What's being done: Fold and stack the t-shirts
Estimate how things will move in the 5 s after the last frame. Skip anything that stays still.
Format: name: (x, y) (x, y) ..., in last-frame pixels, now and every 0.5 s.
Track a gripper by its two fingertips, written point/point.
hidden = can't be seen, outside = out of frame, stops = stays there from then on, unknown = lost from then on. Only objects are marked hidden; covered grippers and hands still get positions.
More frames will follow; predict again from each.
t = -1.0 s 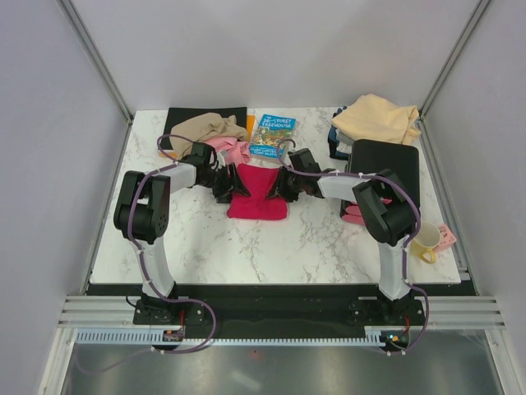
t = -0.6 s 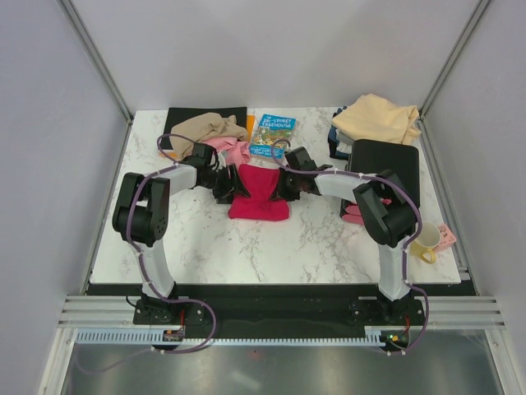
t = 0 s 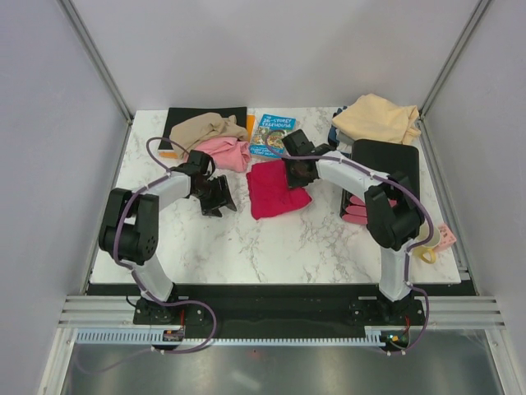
red folded t-shirt: (276, 189) (300, 160) (303, 142) (323, 107) (365, 100) (377, 109) (378, 116) (380, 116) stops
robot's left gripper: (222, 214)/(235, 209) (219, 217)/(232, 212) (217, 219)/(230, 214) (217, 220)/(230, 215) (217, 221)/(230, 216) (219, 221)/(232, 217) (221, 222)/(233, 218) (223, 222)/(235, 219) (224, 216)/(237, 212) (224, 217)/(237, 213) (232, 221)/(245, 218)
robot's right gripper: (292, 187)/(292, 187) (311, 153)/(311, 153) (315, 135)/(315, 135) (331, 102)/(331, 102) (373, 91)/(373, 91) (386, 112)/(386, 112) (388, 119)/(398, 122) (407, 112)/(417, 114) (400, 88)/(408, 91) (388, 130)/(393, 131) (394, 111)/(402, 113)

